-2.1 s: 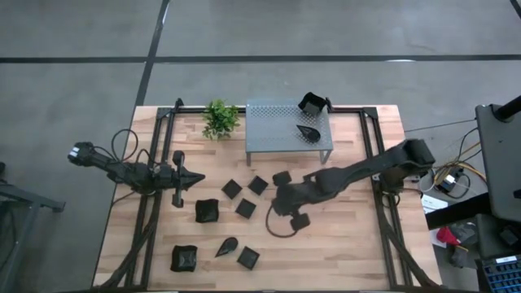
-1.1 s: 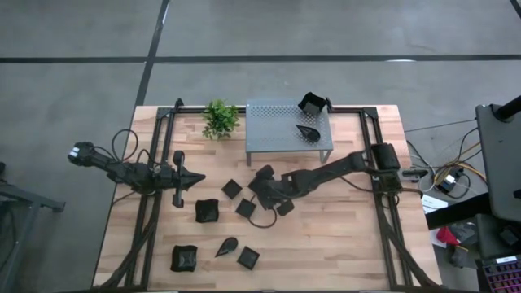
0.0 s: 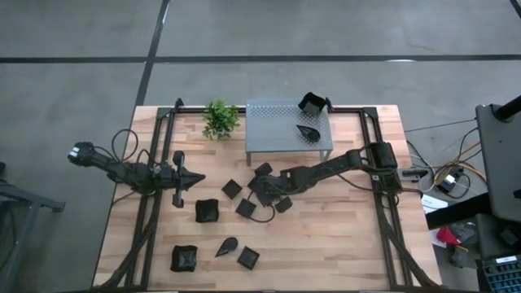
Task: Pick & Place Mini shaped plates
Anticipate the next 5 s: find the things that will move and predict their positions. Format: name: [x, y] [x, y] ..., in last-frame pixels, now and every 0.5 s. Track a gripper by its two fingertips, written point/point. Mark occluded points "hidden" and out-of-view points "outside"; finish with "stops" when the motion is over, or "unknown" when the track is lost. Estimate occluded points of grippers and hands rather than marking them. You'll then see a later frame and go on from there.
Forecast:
small black square plate: [258, 186] [259, 185] [259, 187] [265, 166] [271, 145] [275, 130] [278, 124] stops
robot's right gripper: [263, 190]/[262, 188] [264, 191]/[263, 190] [263, 194]/[263, 194] [263, 188]/[263, 188] [269, 149]/[269, 149] [278, 135]/[278, 135] [279, 131]/[279, 131] [281, 135]/[281, 135] [280, 135]/[281, 132] [275, 149]/[275, 145] [266, 173]/[265, 170]

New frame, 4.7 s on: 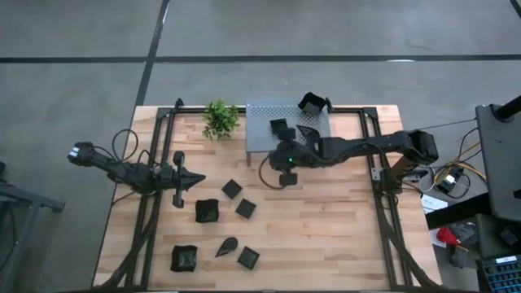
small black square plate: [246, 208] [246, 208] [246, 208] [246, 208] [246, 208] [246, 208] [247, 207] [248, 202] [252, 183] [264, 152] [273, 132]
robot's right gripper: [272, 157]/[272, 154] [263, 188]/[262, 186] [258, 210]/[257, 208] [253, 216]/[249, 211] [253, 214]/[250, 209] [253, 214]/[251, 211] [252, 212]/[252, 212] [251, 209]/[251, 209] [256, 189]/[256, 189] [268, 156]/[268, 156] [278, 134]/[278, 134]

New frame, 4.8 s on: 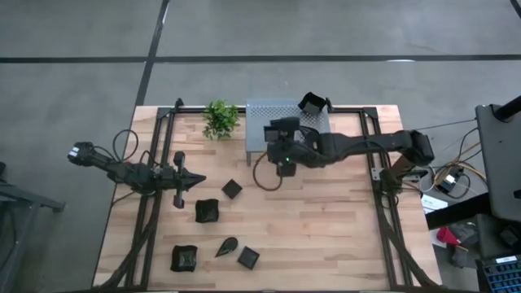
small black square plate: [272, 133] [274, 130] [276, 126] [278, 124] stops
robot's right gripper: [274, 141]/[274, 141] [277, 133]/[277, 133] [278, 131]/[278, 130] [279, 130]/[279, 130] [281, 129]/[281, 128] [280, 130]/[280, 128] [280, 130]/[280, 130] [281, 127]/[281, 127] [277, 112]/[277, 112] [278, 113]/[278, 113] [278, 117]/[278, 117]

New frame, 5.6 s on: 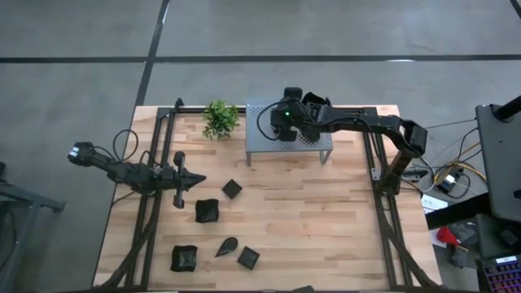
robot's right gripper: [279, 111]/[279, 111] [279, 112]/[279, 112] [275, 129]/[275, 129] [278, 132]/[278, 132] [280, 131]/[280, 131] [279, 133]/[279, 133] [279, 134]/[279, 130] [281, 130]/[282, 130] [283, 127]/[283, 127] stops

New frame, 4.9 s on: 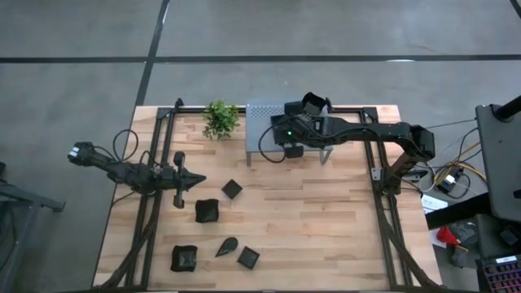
small black square plate: [248, 258] [248, 258] [248, 258] [248, 258] [248, 258] [248, 258] [248, 258] [248, 255] [250, 248] [251, 240] [253, 227]
robot's right gripper: [282, 128]/[282, 124] [274, 160]/[274, 154] [269, 194]/[268, 190] [257, 237]/[255, 233] [259, 260]/[256, 256] [257, 266]/[254, 263] [255, 266]/[253, 262] [254, 261]/[254, 261] [253, 256]/[253, 256] [253, 248]/[253, 248] [250, 245]/[250, 245]

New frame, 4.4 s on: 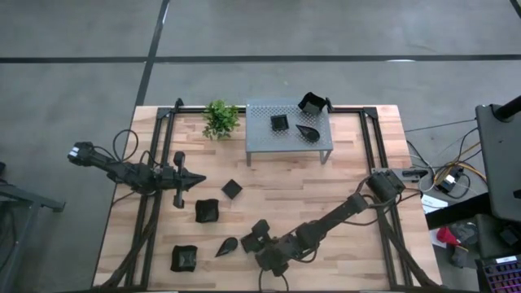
small black square plate: [251, 243] [253, 230] [255, 217] [257, 204] [265, 168] [274, 131] [277, 122] stops
robot's right gripper: [253, 249]/[253, 249] [250, 244]/[250, 244] [252, 237]/[252, 237] [259, 212]/[259, 212] [270, 169]/[270, 169] [274, 139]/[274, 139] [277, 128]/[277, 128] [280, 125]/[280, 125] [280, 125]/[280, 125] [280, 128]/[279, 125] [291, 140]/[291, 137]

